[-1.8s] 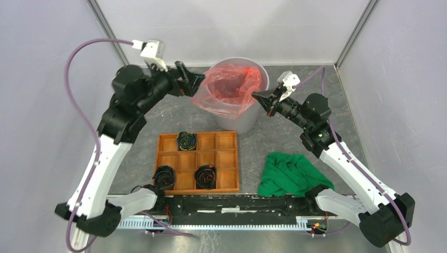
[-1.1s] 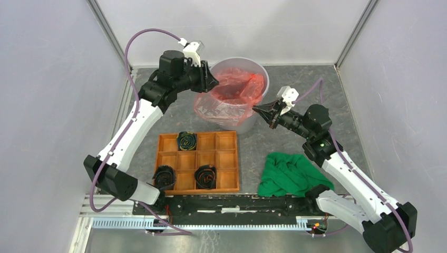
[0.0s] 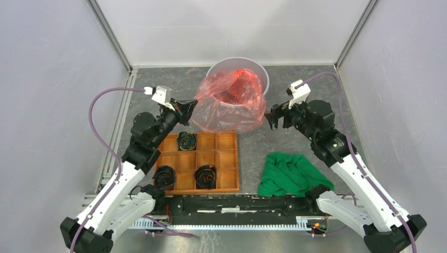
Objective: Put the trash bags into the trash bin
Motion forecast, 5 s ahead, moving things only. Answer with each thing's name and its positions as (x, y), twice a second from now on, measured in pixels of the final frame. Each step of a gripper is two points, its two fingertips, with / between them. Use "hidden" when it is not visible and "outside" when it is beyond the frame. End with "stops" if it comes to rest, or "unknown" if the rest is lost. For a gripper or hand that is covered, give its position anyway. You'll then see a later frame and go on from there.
red plastic trash bag: (228, 101) (230, 102) (227, 104) (222, 104) (223, 107) (222, 106) (219, 104) (221, 106) (227, 96) (233, 85) (235, 78)
robot's left gripper: (196, 99)/(196, 99) (192, 94)/(192, 94) (184, 99)/(184, 99) (178, 109)/(178, 109) (180, 107)/(180, 107) (181, 107)/(181, 107) (178, 106)/(178, 106) (178, 106)/(178, 106) (181, 95)/(181, 95) (207, 58)/(207, 58) (206, 55)/(207, 55)
robot's right gripper: (265, 113)/(284, 104) (257, 95)/(275, 93) (264, 99)/(264, 99) (263, 118)/(276, 109) (245, 78)/(253, 73) (234, 116)/(236, 114) (238, 112)/(254, 95) (236, 89)/(248, 77) (242, 78)/(242, 78) (267, 60)/(267, 60) (269, 57)/(269, 57)

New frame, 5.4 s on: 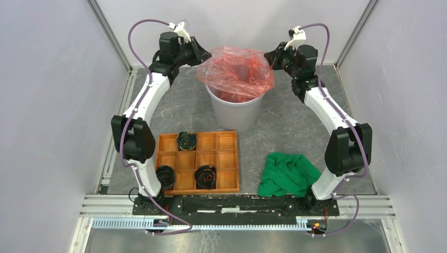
red plastic trash bag: (235, 73) (236, 75) (237, 78) (237, 78) (235, 78) (235, 78) (235, 84) (236, 88) stops
robot's left gripper: (209, 55)/(211, 55) (211, 55)/(211, 55) (206, 77)/(206, 77) (204, 83)/(204, 83) (203, 86)/(203, 86) (183, 86)/(194, 78) (198, 87)/(204, 78) (200, 94)/(205, 85) (200, 99)/(204, 92) (204, 97)/(206, 92) (208, 96)/(208, 93)
robot's right gripper: (266, 54)/(266, 54) (267, 56)/(267, 56) (266, 70)/(266, 70) (277, 71)/(295, 68) (228, 92)/(239, 75) (226, 95)/(227, 93) (225, 113)/(226, 111) (228, 126)/(232, 119) (256, 111)/(271, 99) (268, 94)/(275, 93) (264, 98)/(264, 98)

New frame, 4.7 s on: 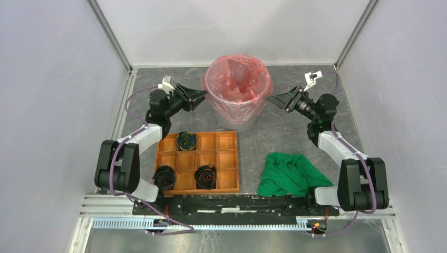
robot's left gripper: (205, 96)/(206, 92) (209, 95)/(209, 95) (208, 104)/(208, 104) (203, 110)/(203, 110) (200, 105)/(204, 101) (205, 109)/(211, 100) (208, 108)/(212, 101) stops
robot's right gripper: (266, 97)/(269, 98) (262, 101)/(262, 101) (262, 116)/(262, 116) (283, 84)/(297, 83) (270, 91)/(287, 86) (238, 72)/(252, 62) (240, 68)/(244, 65) (245, 81)/(251, 76) (214, 90)/(222, 83) (232, 83)/(239, 76) (227, 91)/(232, 86)

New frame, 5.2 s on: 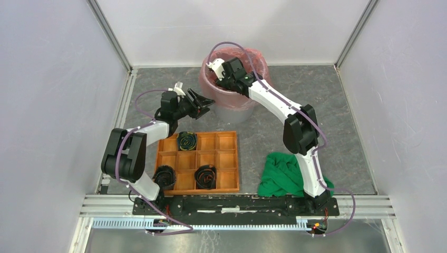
red plastic trash bag: (235, 80) (238, 83) (240, 84) (241, 84) (242, 83) (242, 81) (242, 80) (258, 81) (275, 81) (321, 95) (347, 105)
grey trash bin: (235, 86) (237, 88) (239, 89) (240, 88) (240, 88) (240, 88) (240, 87) (256, 87) (273, 86) (319, 100) (344, 109)
robot's left gripper: (210, 108)/(214, 102) (210, 108)/(216, 101) (216, 111)/(222, 104) (216, 111)/(222, 104) (209, 112)/(218, 105) (190, 106)/(205, 103) (183, 105)/(199, 105) (183, 107)/(200, 107) (183, 108)/(200, 108) (187, 110)/(203, 111) (189, 111)/(205, 113)
robot's right gripper: (227, 93)/(232, 88) (234, 97)/(238, 94) (237, 79)/(252, 67) (243, 63)/(246, 61) (242, 70)/(253, 63) (267, 62)/(290, 58) (265, 73)/(284, 77) (266, 79)/(273, 82) (289, 86)/(290, 87) (362, 104)/(363, 106) (371, 117)/(375, 124)

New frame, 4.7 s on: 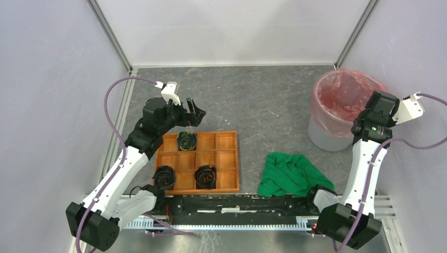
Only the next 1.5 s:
robot's left gripper: (188, 110)/(204, 112) (191, 112)/(208, 114) (192, 107)/(209, 110) (147, 75)/(169, 79)
robot's right gripper: (373, 119)/(374, 121) (372, 111)/(383, 128) (352, 66)/(377, 75) (287, 82)/(311, 68)

